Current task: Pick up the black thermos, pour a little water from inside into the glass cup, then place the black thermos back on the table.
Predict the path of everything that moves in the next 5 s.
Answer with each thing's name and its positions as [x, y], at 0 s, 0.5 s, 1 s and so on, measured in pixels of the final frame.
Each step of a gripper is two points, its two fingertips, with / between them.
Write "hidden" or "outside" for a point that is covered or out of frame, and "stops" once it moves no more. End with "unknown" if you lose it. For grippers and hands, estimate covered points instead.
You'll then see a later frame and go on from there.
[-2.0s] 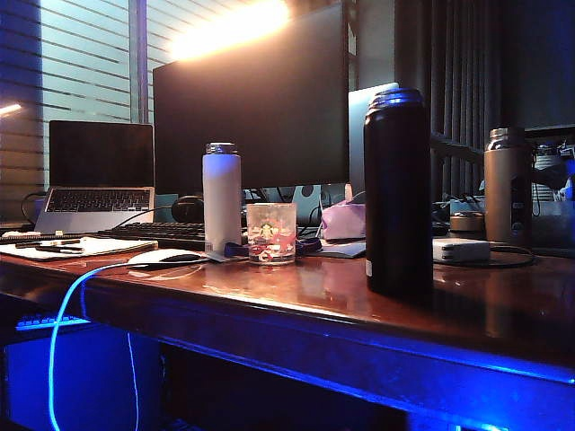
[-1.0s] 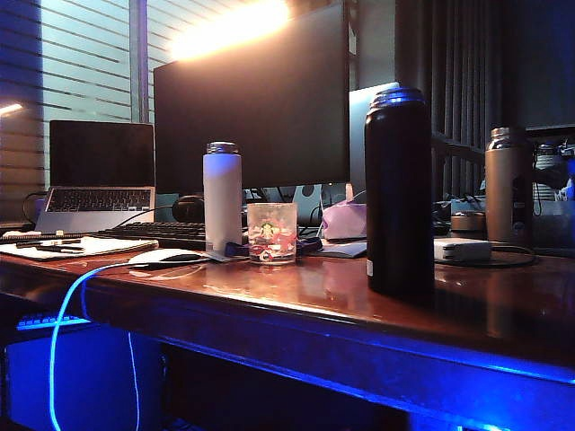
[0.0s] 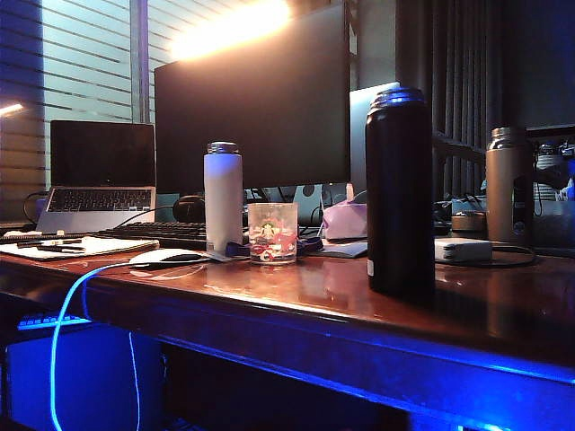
robot's right gripper: outside [543, 81]/[546, 83] [463, 115]/[493, 128] [418, 119]/[467, 136] [418, 145]/[467, 154] [414, 188]/[465, 196] [383, 178]/[436, 187] [371, 179]/[437, 185] [346, 188]/[418, 189] [346, 201]/[418, 201] [352, 188]/[424, 188]

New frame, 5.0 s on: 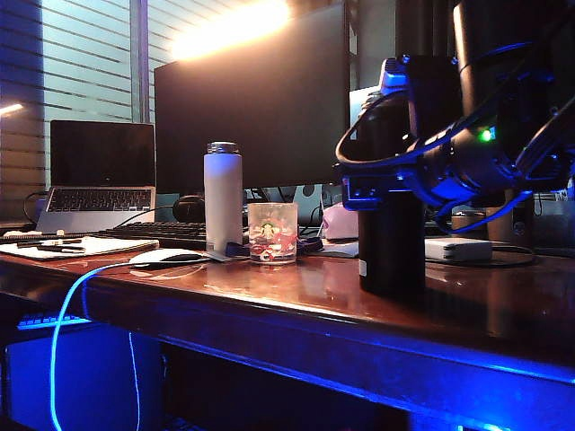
black thermos: [391, 192] [391, 192] [390, 192] [389, 192] [388, 192] [384, 177] [370, 143] [362, 171] [357, 178] [353, 183] [350, 184]
robot's right gripper: [352, 188]/[424, 188] [351, 188]/[422, 188] [355, 196]/[409, 196] [352, 196]/[405, 196] [351, 196]/[404, 196] [347, 177]/[399, 173] [342, 141]/[390, 138] [330, 169]/[373, 163] [319, 179]/[358, 170] [336, 188]/[374, 174] [329, 191]/[364, 174]

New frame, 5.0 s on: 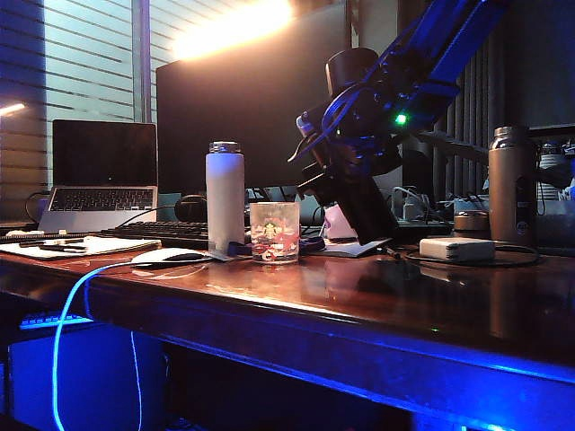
black thermos: [350, 184] [344, 192] [341, 198] [339, 197] [335, 190] [332, 188] [336, 190] [339, 190] [342, 182] stops
robot's right gripper: [329, 191]/[364, 174] [324, 200]/[357, 182] [320, 208]/[352, 190] [321, 212]/[350, 189] [318, 206]/[342, 178] [318, 206]/[339, 175] [320, 206]/[339, 174] [329, 212]/[345, 178] [333, 206]/[346, 170] [333, 193]/[345, 157] [330, 194]/[338, 157]

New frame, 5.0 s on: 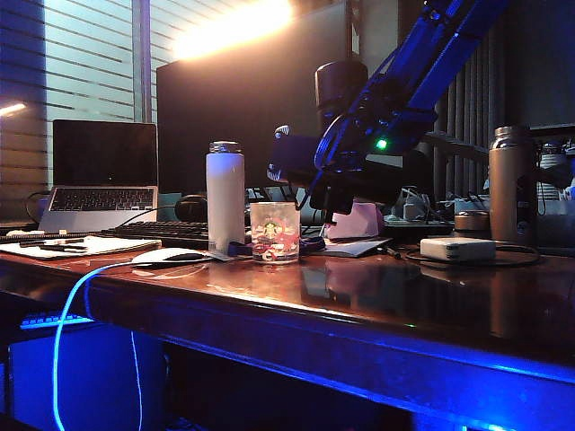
black thermos: [342, 178] [345, 180] [345, 178] [350, 178] [351, 178] [348, 178] [344, 156] [348, 119] [358, 80] [370, 58] [371, 90]
robot's right gripper: [330, 194]/[338, 157] [336, 197]/[339, 160] [335, 197]/[335, 160] [339, 197]/[338, 160] [341, 196]/[345, 159] [334, 197]/[350, 163] [327, 173]/[353, 145] [333, 137]/[362, 110] [341, 101]/[373, 75] [349, 68]/[387, 49] [358, 88]/[403, 79]

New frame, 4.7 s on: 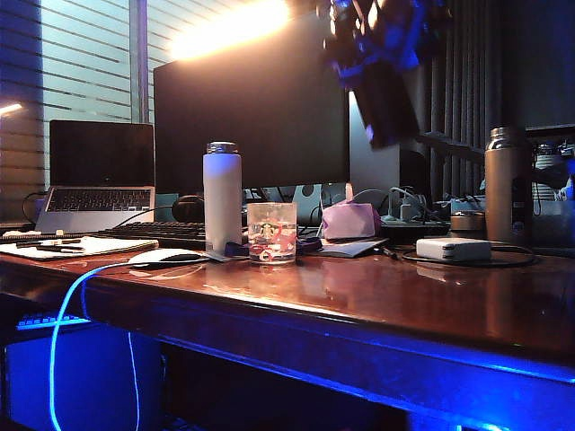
black thermos: [371, 68] [370, 110] [377, 144] [387, 170] [388, 192] stops
robot's right gripper: [347, 83]/[389, 72] [353, 121]/[399, 117] [344, 143]/[388, 140] [360, 186]/[404, 181] [350, 193]/[399, 188] [342, 177]/[398, 173] [353, 109]/[411, 109] outside [519, 1]/[522, 1] outside outside

